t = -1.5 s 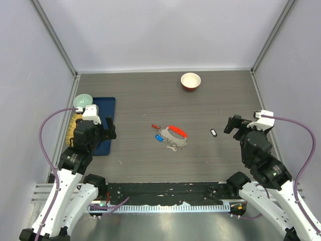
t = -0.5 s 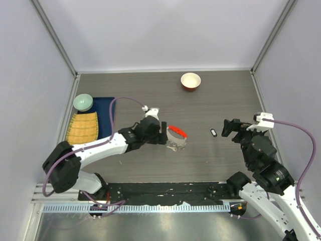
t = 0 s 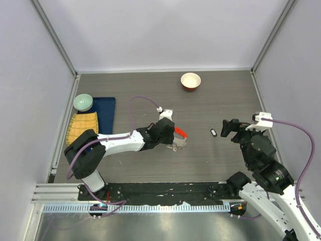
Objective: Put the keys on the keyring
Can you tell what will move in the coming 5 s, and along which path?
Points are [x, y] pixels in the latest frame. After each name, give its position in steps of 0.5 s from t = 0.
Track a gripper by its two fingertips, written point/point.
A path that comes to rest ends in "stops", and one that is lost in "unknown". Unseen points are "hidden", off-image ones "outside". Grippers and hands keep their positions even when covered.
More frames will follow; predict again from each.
metal key holder with red handle, rings and tagged keys: [173, 137] [173, 137] [173, 137] [173, 137] [165, 140] [165, 141] [166, 141] [165, 141] [165, 145] [170, 149] [170, 152]
robot's left gripper: [168, 137]/[173, 137] [167, 139]/[171, 140] [170, 140]/[172, 140] [167, 140]/[167, 140] [160, 138]/[160, 139] [155, 141]/[161, 142] [159, 143]/[160, 143] [158, 143]/[158, 143] [158, 145]/[158, 145] [163, 147]/[163, 147] [165, 149]/[165, 149]
robot's right gripper: [224, 120]/[245, 123] [224, 120]/[244, 123] [223, 121]/[244, 123] [222, 121]/[243, 122] [220, 121]/[240, 122] [218, 122]/[238, 122] [217, 122]/[237, 122] [210, 124]/[229, 122] [192, 133]/[207, 125] [181, 145]/[190, 135] [173, 154]/[177, 145]

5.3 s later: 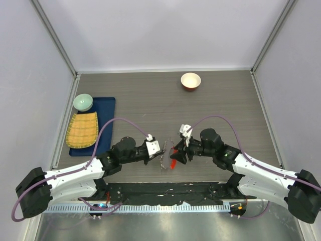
metal key holder with red handle, rings and tagged keys: [169, 154] [169, 154] [169, 154] [169, 154] [169, 153] [170, 153] [171, 159] [170, 162] [170, 163] [171, 163] [168, 160]
robot's left gripper: [163, 152]/[163, 152] [164, 152]/[164, 152] [164, 151]/[164, 151] [164, 150]/[164, 150] [162, 148]/[163, 151] [156, 148]/[160, 156] [158, 152]/[162, 160] [167, 153]/[168, 157] [167, 152]/[168, 156] [170, 155]/[170, 155] [166, 155]/[166, 155]
robot's right gripper: [171, 156]/[174, 148] [167, 152]/[169, 145] [166, 151]/[167, 147] [165, 151]/[166, 148] [167, 150]/[167, 150] [169, 148]/[169, 147] [172, 155]/[172, 155] [172, 156]/[172, 156] [171, 156]/[171, 156] [172, 156]/[172, 156] [172, 153]/[173, 148]

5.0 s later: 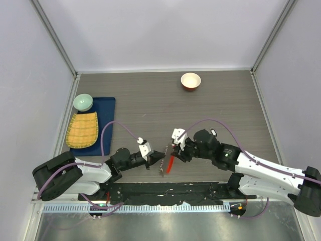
robot's left gripper: [165, 154]/[165, 154] [164, 150]/[164, 150] [164, 149]/[164, 149] [164, 150]/[164, 150] [164, 150]/[164, 150] [162, 148]/[164, 151] [158, 148]/[162, 157] [162, 154]/[164, 161] [165, 153]/[166, 158] stops
robot's right gripper: [172, 154]/[174, 148] [169, 153]/[172, 147] [168, 152]/[169, 146] [166, 153]/[167, 148] [165, 153]/[165, 150] [166, 150]/[166, 150] [167, 153]/[167, 153] [169, 155]/[169, 155] stops

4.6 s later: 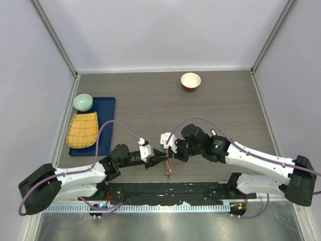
robot's left gripper: [167, 155]/[167, 158] [167, 152]/[168, 158] [168, 155]/[168, 157] [168, 153]/[169, 155] [162, 147]/[166, 157] [161, 146]/[164, 155] [166, 150]/[168, 156] stops

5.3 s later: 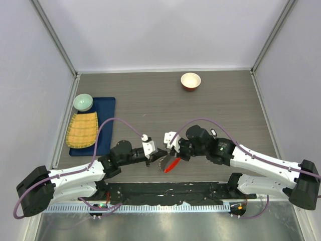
metal key holder with red handle, rings and tagged keys: [170, 162] [170, 162] [170, 162] [165, 162] [159, 162] [159, 162] [159, 163] [159, 163] [159, 163] [158, 165] [157, 165]
robot's left gripper: [167, 152]/[167, 152] [168, 153]/[168, 153] [169, 154]/[169, 155] [167, 154]/[167, 154] [162, 148]/[162, 148] [129, 133]/[139, 136] [119, 134]/[130, 134] [119, 136]/[130, 136] stops
robot's right gripper: [171, 154]/[171, 154] [171, 154]/[171, 154] [172, 155]/[172, 155] [170, 157]/[171, 150] [170, 149]/[176, 140] [159, 151]/[164, 146] [151, 147]/[154, 145] [154, 152]/[156, 150] [154, 152]/[156, 151] [153, 154]/[155, 153] [152, 154]/[154, 152]

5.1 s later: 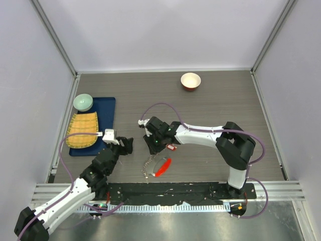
metal key holder with red handle, rings and tagged keys: [157, 165] [157, 165] [157, 167] [155, 169] [158, 163] [161, 158] [165, 151] [168, 143] [166, 138] [165, 141] [164, 144]
robot's left gripper: [120, 137]/[132, 138] [120, 137]/[132, 138] [120, 138]/[132, 138] [121, 138]/[132, 138] [129, 140]/[140, 143] [146, 146]/[156, 150] [158, 155]/[164, 158] [157, 146]/[163, 154] [157, 136]/[163, 146] [161, 135]/[166, 145] [164, 136]/[166, 142]
robot's right gripper: [152, 153]/[154, 152] [153, 152]/[155, 151] [153, 155]/[155, 154] [154, 155]/[154, 155] [160, 146]/[160, 146] [163, 144]/[163, 144] [163, 138]/[163, 138] [167, 133]/[167, 133] [168, 131]/[168, 131] [167, 134]/[167, 134] [166, 137]/[166, 137]

